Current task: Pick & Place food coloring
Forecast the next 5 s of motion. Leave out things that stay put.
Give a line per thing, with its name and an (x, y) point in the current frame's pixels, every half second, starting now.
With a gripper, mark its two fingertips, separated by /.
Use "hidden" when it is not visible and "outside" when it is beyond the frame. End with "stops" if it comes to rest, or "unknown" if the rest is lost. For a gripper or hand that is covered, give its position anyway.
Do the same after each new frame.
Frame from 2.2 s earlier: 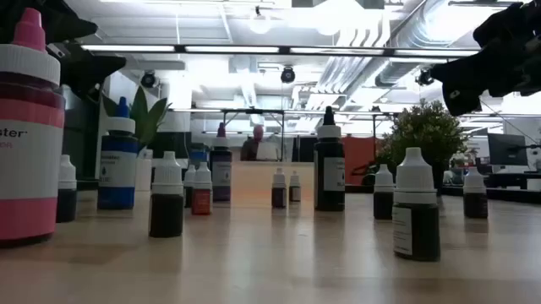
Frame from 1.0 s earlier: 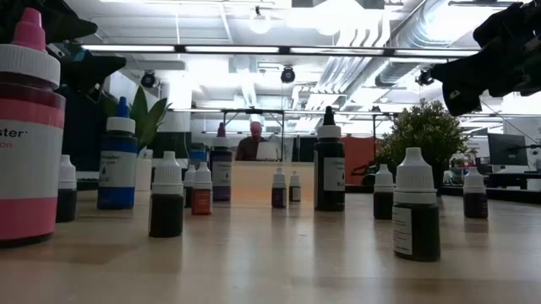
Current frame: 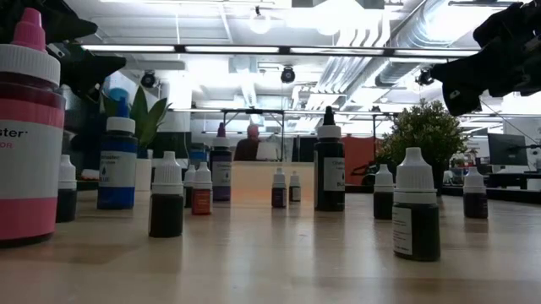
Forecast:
robot's right gripper: (430, 76)/(430, 76) (430, 76)/(430, 76) (434, 73)/(434, 73) (404, 43)/(404, 43) (400, 72)/(400, 73) (395, 113)/(395, 113) (397, 141)/(397, 141) (391, 145)/(393, 146) (385, 144)/(390, 150) (383, 166)/(396, 168) (374, 180)/(393, 181)

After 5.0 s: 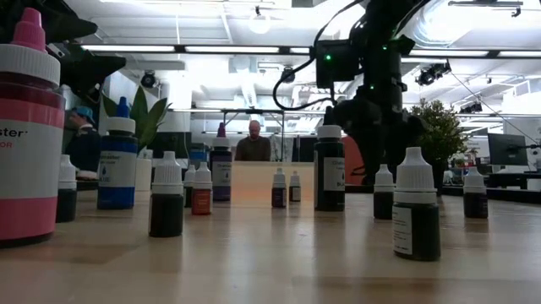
small dark dropper bottle with white cap: hidden hidden hidden hidden (369, 162) (326, 112) (310, 101) (304, 104) hidden hidden hidden
robot's right gripper: (374, 180)/(393, 181) (371, 187)/(388, 187) (377, 187)/(387, 187) (380, 187)/(385, 187) (373, 167)/(377, 168) (320, 103)/(324, 106) (293, 65)/(297, 68) (296, 89)/(299, 90) (309, 117)/(312, 117) (314, 147)/(317, 148) (317, 165)/(321, 165)

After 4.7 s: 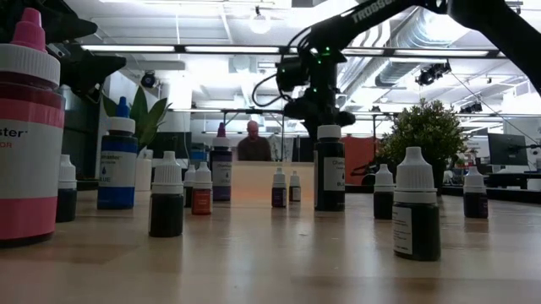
robot's right gripper: (318, 157)/(321, 157) (319, 172)/(323, 172) (323, 173)/(327, 173) (319, 175)/(323, 176) (319, 179)/(324, 179) (315, 178)/(325, 178) (308, 171)/(318, 172) (292, 117)/(302, 119) (293, 53)/(301, 61) outside/(347, 4) (449, 1)/(441, 22)

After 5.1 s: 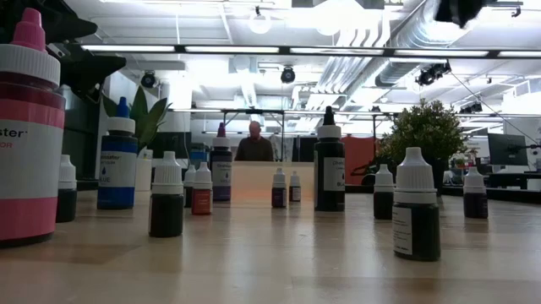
robot's right gripper: (482, 6)/(467, 29) outside/(519, 129) (537, 147)/(492, 157) (493, 170)/(453, 172) (490, 181)/(451, 180) (490, 180)/(457, 180) (489, 180)/(458, 180) (490, 188)/(460, 188) (494, 190)/(464, 189) (489, 190)/(461, 189) (487, 189)/(460, 189)

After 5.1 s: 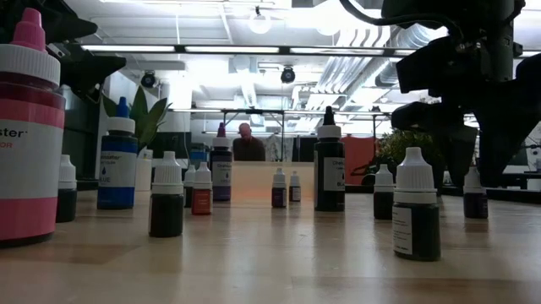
small purple dropper bottle with white cap: (475, 194) (477, 193) (432, 122) (365, 83) (302, 59) hidden hidden hidden hidden hidden hidden
robot's right gripper: (485, 189)/(461, 189) (481, 188)/(470, 188) (432, 111)/(424, 114) (347, 34)/(344, 38) (298, 54)/(299, 56) (285, 109)/(286, 110) (304, 145)/(306, 146) (313, 158)/(315, 159) (316, 176)/(319, 177) stops

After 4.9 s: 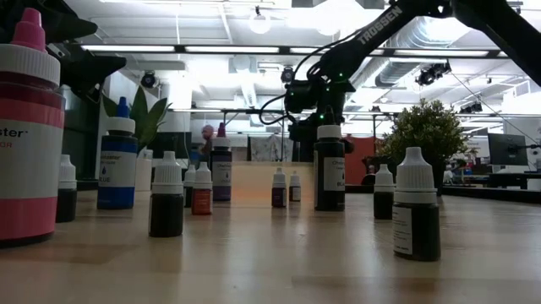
robot's right gripper: (314, 181)/(321, 182) (313, 166)/(320, 168) (304, 124)/(309, 127) (299, 74)/(301, 79) (283, 41)/(284, 48) (269, 64)/(268, 70) (296, 118)/(298, 125) (298, 158)/(296, 161) (299, 164)/(294, 166) (295, 167)/(289, 170) (299, 169)/(291, 171)

